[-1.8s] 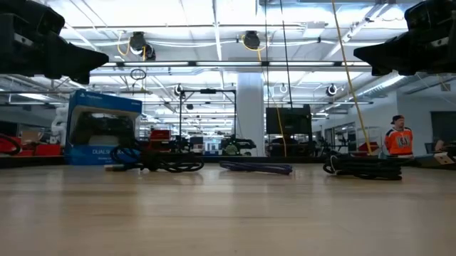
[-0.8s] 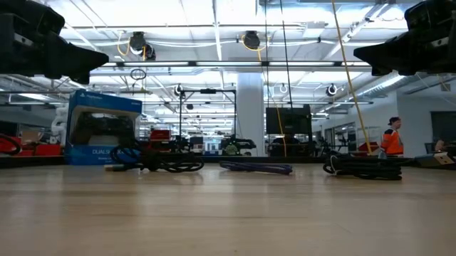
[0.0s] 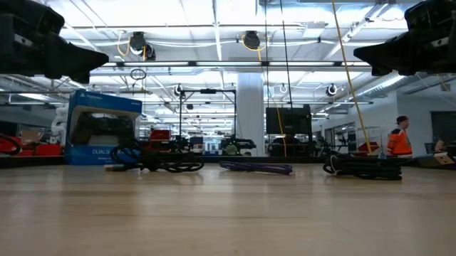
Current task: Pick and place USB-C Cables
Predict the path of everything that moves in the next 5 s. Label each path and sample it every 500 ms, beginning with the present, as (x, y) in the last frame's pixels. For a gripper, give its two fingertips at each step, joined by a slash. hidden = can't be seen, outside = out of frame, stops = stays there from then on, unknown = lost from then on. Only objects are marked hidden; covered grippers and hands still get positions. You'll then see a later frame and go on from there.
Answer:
robot's left gripper: (108, 59)/(106, 59) (108, 59)/(106, 59) (108, 56)/(107, 55) (107, 42)/(106, 41) (100, 2)/(100, 1) outside outside outside outside (130, 1)/outside (132, 6)/(131, 5)
robot's right gripper: (357, 56)/(357, 56) (357, 56)/(357, 56) (357, 56)/(357, 56) (357, 56)/(357, 56) (357, 56)/(357, 56) (357, 56)/(357, 56) (357, 56)/(357, 56) (357, 56)/(357, 56) (357, 56)/(357, 56) (357, 56)/(357, 56) (358, 44)/(358, 44)

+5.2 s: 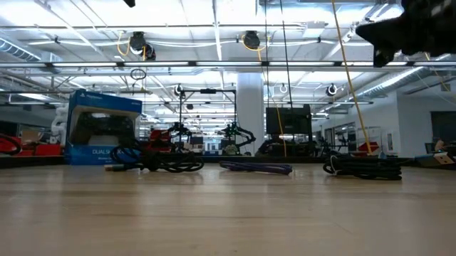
robot's left gripper: (132, 6)/(131, 5) (132, 6)/(131, 5) (132, 6)/(132, 5) (135, 5)/(134, 4) (136, 14)/(135, 14) (130, 51)/(128, 50) (145, 67)/(142, 64) (152, 115)/(146, 116) (157, 148)/(153, 150) (149, 146)/(144, 147) (140, 155)/(135, 156)
robot's right gripper: (359, 22)/(359, 22) outside outside outside (327, 12)/(327, 12) (313, 30)/(313, 30) (320, 44)/(320, 45) (321, 45)/(321, 45) (328, 58)/(328, 58) (326, 56)/(326, 56) (323, 45)/(323, 45)

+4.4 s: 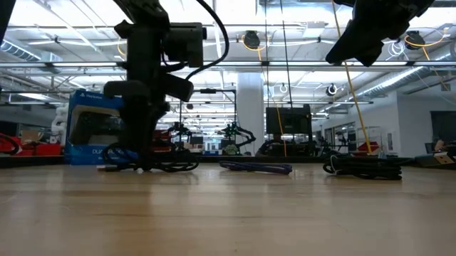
bundled black cable with strap: (149, 159) (147, 158) (146, 157) (150, 156) (174, 128) (208, 91) (242, 65) (261, 59) (265, 66) stops
robot's left gripper: (150, 148)/(145, 149) (142, 152)/(138, 152) (136, 166)/(132, 167) (135, 166)/(134, 166) (148, 142)/(148, 142) (201, 96)/(201, 95) (238, 74)/(238, 74) (249, 77)/(249, 78) (253, 80)/(253, 80) stops
robot's right gripper: (326, 57)/(326, 57) (323, 51)/(323, 51) (320, 38)/(320, 38) (320, 38)/(320, 38) (320, 38)/(320, 38) (312, 41)/(312, 41) (300, 26)/(301, 31) (295, 17)/(300, 27) (280, 33)/(285, 43) (277, 38)/(281, 43) (280, 44)/(282, 47)

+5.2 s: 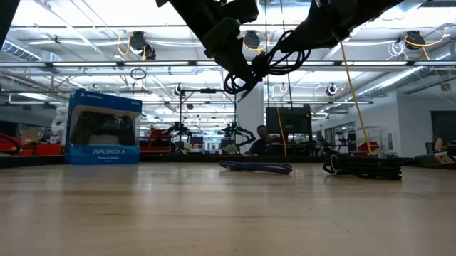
bundled black cable with strap: (266, 64) (267, 65) (268, 64) (297, 65) (359, 42) (398, 23) hidden hidden hidden hidden hidden
robot's left gripper: (253, 80)/(253, 80) (252, 81)/(253, 81) (246, 58)/(248, 55) (231, 37)/(232, 30) (238, 17)/(241, 6) (251, 1)/outside (256, 5)/outside (262, 17)/(271, 5) (277, 24)/(288, 9) (292, 0)/outside (291, 2)/outside
robot's right gripper: (281, 46)/(282, 47) (282, 47)/(282, 48) (283, 46)/(284, 47) (310, 42)/(309, 43) (363, 6)/(361, 8) outside outside outside outside outside outside

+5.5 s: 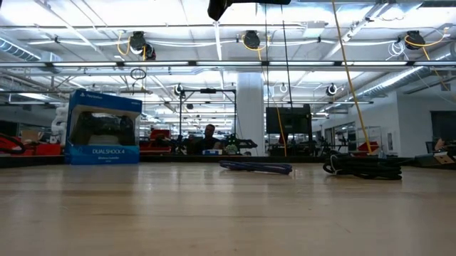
robot's left gripper: (291, 2)/outside (291, 2)/outside outside outside outside outside outside outside outside outside outside

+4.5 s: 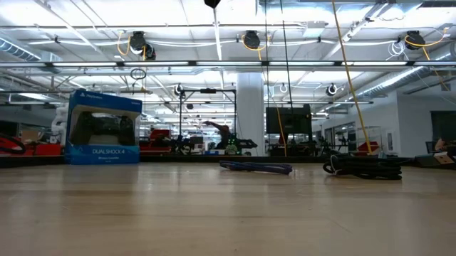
robot's right gripper: outside outside outside outside outside outside outside outside (346, 1)/(346, 1) (356, 16)/(352, 22) (365, 30)/(353, 44)

